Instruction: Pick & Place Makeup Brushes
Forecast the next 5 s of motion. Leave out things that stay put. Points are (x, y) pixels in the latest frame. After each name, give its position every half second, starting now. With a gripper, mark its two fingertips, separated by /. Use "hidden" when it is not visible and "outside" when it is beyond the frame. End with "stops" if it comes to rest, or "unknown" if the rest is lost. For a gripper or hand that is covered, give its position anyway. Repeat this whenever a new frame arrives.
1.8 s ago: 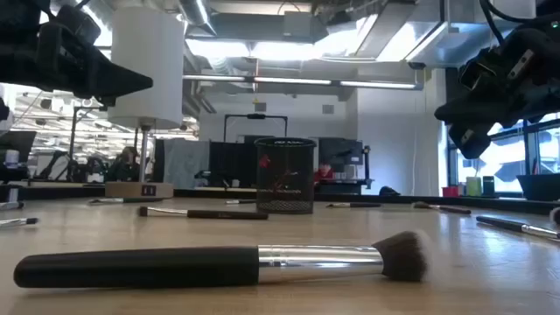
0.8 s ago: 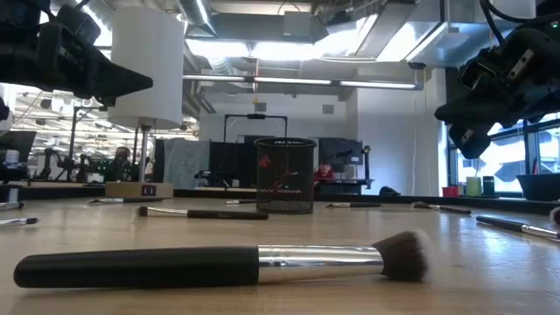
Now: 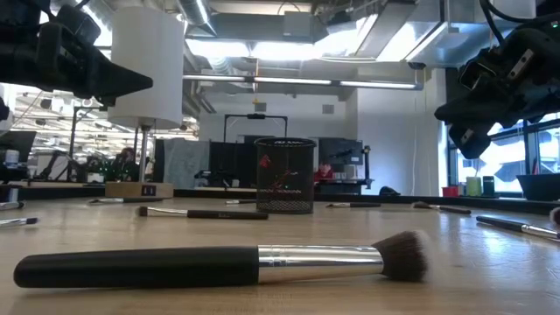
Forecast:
large fluffy makeup brush: (442, 207) (442, 207) (442, 207) (442, 207) (442, 207) (442, 207) (442, 207) (443, 208) (445, 208) (394, 205) (381, 205)
robot's left gripper: (152, 84)/(152, 84) (152, 84)/(152, 84) (152, 84)/(152, 84) (152, 84)/(152, 84) (155, 85)/(155, 85) (146, 51)/(146, 51) (141, 60)/(141, 60) (146, 50)/(146, 50) (158, 60)/(158, 60) (176, 97)/(176, 97) (191, 109)/(194, 109)
robot's right gripper: (439, 117)/(438, 119) (439, 117)/(438, 119) (424, 115)/(424, 116) (414, 131)/(414, 132) (416, 138)/(418, 138) (425, 176)/(436, 176) (422, 199)/(434, 199) (433, 218)/(442, 218) (436, 218)/(438, 218) (359, 145)/(359, 145) (340, 151)/(341, 152)

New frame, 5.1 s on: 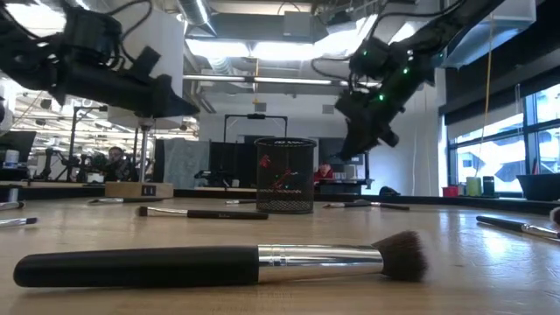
large fluffy makeup brush: (381, 205) (380, 205) (379, 205) (361, 187) (320, 142) (292, 124) (286, 147) (280, 169) stops
robot's left gripper: (197, 113)/(199, 112) (208, 135)/(211, 136) (208, 138)/(210, 138) stops
robot's right gripper: (343, 160)/(345, 160) (357, 185)/(367, 185) (367, 210)/(376, 209) (369, 202)/(370, 202) (317, 110)/(318, 110) (289, 84)/(289, 84) (287, 100)/(290, 100) (287, 96)/(298, 99) (319, 132)/(327, 135) (328, 183)/(324, 182) (330, 198)/(323, 195)

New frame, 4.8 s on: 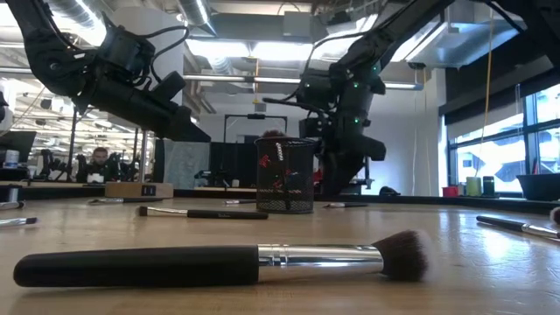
slim angled makeup brush: (347, 206) (352, 206) (357, 206) (343, 169) (304, 115) (290, 122) (288, 150) (286, 172) stops
robot's right gripper: (331, 197)/(325, 195) (331, 209)/(324, 206) (326, 210)/(325, 210) (312, 155)/(312, 155) (276, 46)/(276, 46) (274, 77)/(275, 80) (274, 76)/(277, 78) (268, 117)/(271, 118) (230, 158)/(230, 158) (223, 196)/(220, 194) (227, 203)/(226, 201)

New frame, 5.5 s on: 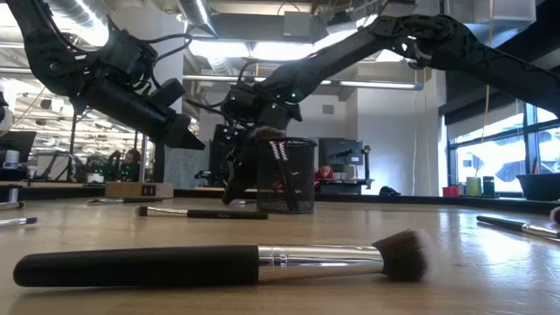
thin fine-tipped makeup brush: (254, 201) (234, 161) (227, 192) (213, 199) (211, 200) (209, 200) (207, 199) (227, 168) (262, 117) (274, 109) (269, 116)
robot's left gripper: (201, 146)/(204, 148) (199, 149)/(202, 151) (199, 151)/(201, 153) (194, 164)/(197, 165) (192, 192)/(195, 193) (179, 199)/(181, 201) (174, 206)/(175, 206) (200, 177)/(200, 177) (227, 114)/(227, 114) (240, 100)/(240, 101) (234, 104)/(234, 105)
robot's right gripper: (227, 202)/(227, 202) (223, 127)/(223, 127) (240, 70)/(240, 70) (252, 83)/(252, 83) (258, 87)/(258, 87) (267, 125)/(267, 125) (303, 118)/(303, 118) (309, 109)/(309, 110) (315, 119)/(315, 119) (323, 129)/(324, 129) (323, 129)/(324, 129)

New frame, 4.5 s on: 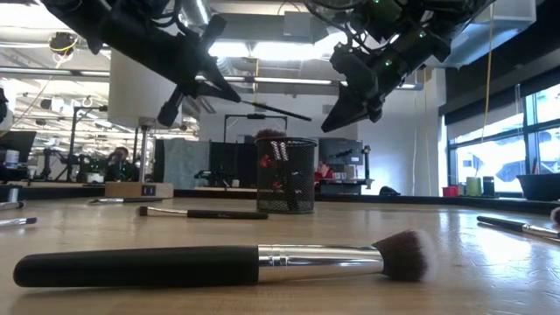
thin fine-tipped makeup brush: (274, 109) (269, 116) (274, 158) (276, 168) stops
slim tapered makeup brush: (126, 200) (126, 200) (126, 200) (126, 200) (126, 200) (126, 200) (126, 200) (134, 193) (177, 154) (219, 115) (248, 134)
robot's left gripper: (240, 100)/(240, 101) (234, 104)/(234, 105) (236, 103)/(232, 108) (240, 73)/(240, 79) (197, 141)/(199, 144) (110, 173)/(113, 175) (102, 185)/(108, 189) (86, 201)/(90, 207) (99, 198)/(99, 198) (184, 113)/(184, 113) (234, 87)/(234, 87)
robot's right gripper: (323, 129)/(324, 129) (323, 129)/(324, 129) (323, 129)/(324, 129) (327, 126)/(327, 126) (331, 87)/(333, 88) (332, 90)/(337, 92) (330, 92)/(335, 95) (332, 98)/(337, 102) stops

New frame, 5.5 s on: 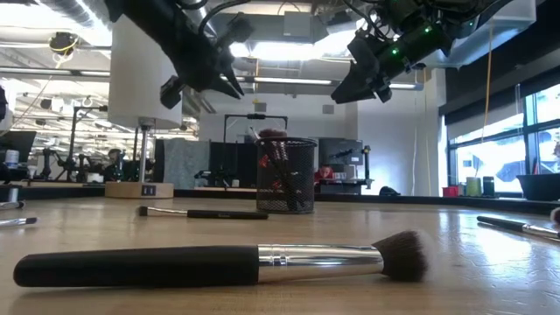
slim flat-top makeup brush: (203, 214) (203, 214) (203, 214) (203, 214) (203, 214) (203, 214) (203, 214) (203, 214) (202, 214) (220, 181) (251, 127)
robot's left gripper: (243, 95)/(240, 97) (251, 80)/(249, 83) (139, 145)/(139, 145) (47, 178)/(53, 182) outside/(10, 205) outside/(4, 210) (143, 170)/(139, 170) (142, 206)/(135, 208) (148, 210)/(141, 211) (148, 204)/(148, 204) (218, 113)/(218, 113)
robot's right gripper: (332, 98)/(336, 102) (333, 100)/(337, 104) (335, 103)/(339, 106) (331, 97)/(335, 100) (338, 108)/(342, 112) stops

